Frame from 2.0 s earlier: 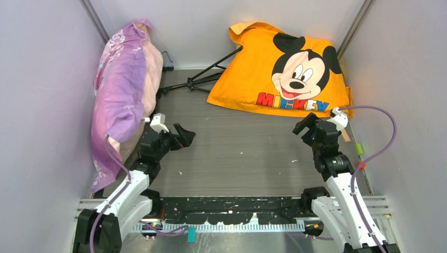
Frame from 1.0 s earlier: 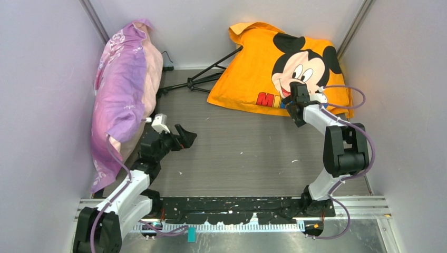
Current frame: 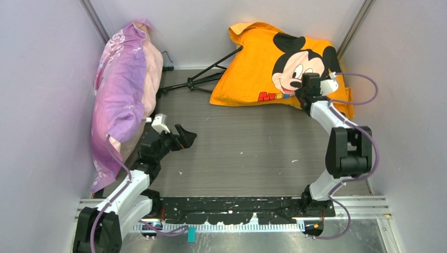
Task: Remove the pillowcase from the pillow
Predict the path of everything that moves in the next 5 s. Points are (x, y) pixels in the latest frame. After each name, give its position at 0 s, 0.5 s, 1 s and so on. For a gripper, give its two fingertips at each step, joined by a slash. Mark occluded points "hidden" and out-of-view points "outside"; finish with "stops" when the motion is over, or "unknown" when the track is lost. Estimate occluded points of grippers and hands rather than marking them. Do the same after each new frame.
orange Mickey Mouse pillowcase: (281, 69) (297, 89) (299, 110) (274, 147) (270, 152) (268, 154) (262, 157) (261, 158) (261, 158) (256, 153) (237, 129)
robot's left gripper: (180, 136)/(195, 134) (180, 136)/(195, 134) (180, 134)/(195, 132) (179, 133)/(194, 131) (182, 135)/(196, 134) (187, 146)/(199, 137) (180, 154)/(192, 143) (193, 160)/(200, 151) (202, 156)/(206, 151) (197, 131)/(197, 131) (167, 69)/(167, 69)
robot's right gripper: (301, 92)/(301, 92) (309, 53)/(309, 53) (303, 51)/(303, 51) (329, 97)/(330, 98) (303, 97)/(320, 106) (255, 139)/(272, 138) (246, 179)/(260, 169) (241, 184)/(253, 172) (250, 196)/(257, 188) (244, 180)/(244, 180) (251, 106)/(251, 106)

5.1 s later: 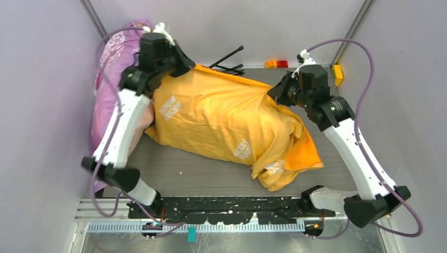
orange Mickey Mouse pillowcase: (232, 122) (231, 130) (229, 136) (229, 136) (229, 136) (225, 135) (225, 135) (225, 135) (223, 134) (218, 131) (216, 131)
robot's left gripper: (192, 64)/(193, 63) (189, 75)/(206, 67) (181, 92)/(198, 88) (210, 125)/(225, 129) (206, 132)/(220, 137) (232, 144)/(246, 152) (243, 139)/(257, 145) (248, 128)/(264, 136) (250, 133)/(254, 135) (215, 116)/(227, 118) (217, 126)/(235, 134)
robot's right gripper: (270, 93)/(271, 93) (284, 96)/(303, 103) (291, 117)/(308, 123) (272, 141)/(284, 150) (267, 139)/(267, 139) (240, 124)/(246, 128) (271, 132)/(284, 139) (267, 149)/(282, 157) (266, 148)/(266, 148) (265, 136)/(265, 137) (253, 128)/(253, 128)

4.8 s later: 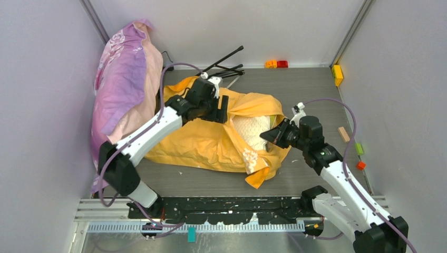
orange Mickey Mouse pillowcase: (217, 131) (215, 131) (214, 131) (214, 132) (214, 133) (211, 133) (210, 133) (209, 133) (208, 136) stops
white pillow with yellow-green edge: (221, 129) (219, 128) (218, 128) (218, 128) (218, 129) (218, 131) (218, 132) (217, 132) (213, 132) (210, 135) (214, 138)
robot's left gripper: (212, 116)/(228, 119) (222, 141)/(240, 150) (232, 160)/(236, 161) (206, 165)/(209, 166) (206, 137)/(220, 145) (231, 148)/(245, 161) (254, 151)/(270, 169) (252, 155)/(266, 169) (240, 153)/(241, 154) (206, 140)/(208, 141) (198, 142)/(199, 143)
robot's right gripper: (262, 135)/(262, 135) (248, 129)/(248, 129) (245, 130)/(246, 130) (260, 125)/(260, 125) (243, 127)/(251, 129) (266, 124)/(284, 133) (308, 127)/(327, 141) (331, 132)/(348, 147) (288, 136)/(306, 144) (255, 141)/(270, 142) (260, 131)/(262, 131)

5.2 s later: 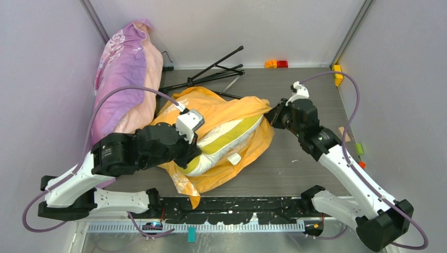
orange Mickey Mouse pillowcase: (207, 140) (206, 143) (200, 145) (194, 145) (197, 147) (203, 149) (204, 147) (207, 138) (208, 136) (212, 131) (215, 129)
white pillow with yellow-green edge: (215, 139) (218, 142) (218, 143) (222, 143) (230, 148) (236, 154) (239, 151) (249, 141) (250, 133) (250, 122) (255, 122)
robot's left gripper: (200, 150)/(201, 151) (200, 155)/(201, 157) (204, 148)/(205, 149) (235, 144)/(236, 145) (243, 142)/(259, 155) (233, 141)/(251, 153) (229, 156)/(234, 159) (193, 136)/(198, 136) (197, 139)/(214, 142) (218, 162)/(234, 166) (225, 166)/(241, 164)
robot's right gripper: (267, 113)/(267, 113) (265, 114)/(265, 114) (260, 127)/(269, 131) (280, 106)/(297, 117) (276, 135)/(291, 146) (267, 155)/(282, 165) (276, 159)/(277, 159) (306, 139)/(307, 139) (289, 125)/(289, 125) (281, 103)/(281, 103) (283, 102)/(283, 103)

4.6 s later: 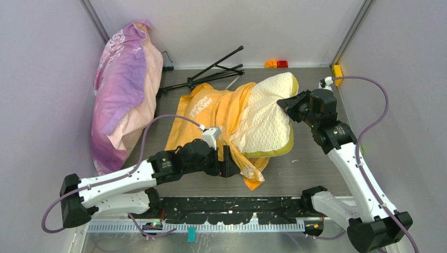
orange Mickey Mouse pillowcase: (212, 130) (216, 129) (220, 129) (221, 132) (224, 134) (226, 135) (226, 136) (222, 135) (219, 135) (216, 135) (210, 135)
white pillow with yellow-green edge: (249, 120) (256, 123) (263, 125) (266, 128) (268, 133) (269, 138) (268, 137) (262, 136) (260, 135) (259, 135) (256, 134)
robot's left gripper: (223, 166)/(239, 169) (225, 162)/(242, 160) (192, 145)/(198, 143) (177, 137)/(199, 138) (192, 131)/(213, 138) (205, 121)/(226, 130) (213, 118)/(234, 128) (201, 115)/(222, 121) (207, 117)/(227, 124) (230, 113)/(248, 122) (217, 132)/(229, 135)
robot's right gripper: (280, 102)/(280, 103) (285, 103)/(285, 104) (306, 112)/(307, 112) (290, 110)/(302, 116) (299, 113)/(319, 122) (308, 117)/(329, 128) (285, 145)/(302, 156) (275, 147)/(287, 152) (272, 140)/(289, 146) (273, 141)/(289, 148) (284, 144)/(285, 144)

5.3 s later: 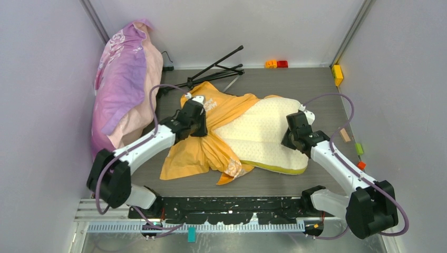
orange Mickey Mouse pillowcase: (206, 135) (203, 140) (204, 143) (205, 143) (206, 142) (208, 141) (210, 139) (204, 142) (199, 145) stops
white pillow with yellow-green edge: (254, 134) (252, 134) (253, 134) (253, 134) (256, 133) (261, 132) (265, 131) (260, 133) (254, 135) stops
robot's left gripper: (205, 131)/(207, 131) (188, 128)/(204, 128) (195, 116)/(217, 120) (204, 118)/(225, 123) (218, 112)/(238, 118) (208, 120)/(209, 120) (190, 113)/(190, 113) (188, 112)/(195, 109) (186, 115)/(205, 114) (200, 150)/(222, 153) (198, 158)/(218, 157)
robot's right gripper: (286, 142)/(286, 142) (281, 130)/(298, 138) (281, 129)/(299, 136) (282, 136)/(282, 136) (283, 135)/(283, 136) (290, 134)/(291, 134) (310, 137)/(310, 137) (292, 128)/(309, 138) (269, 131)/(288, 135) (257, 151)/(276, 151) (260, 157)/(275, 159)

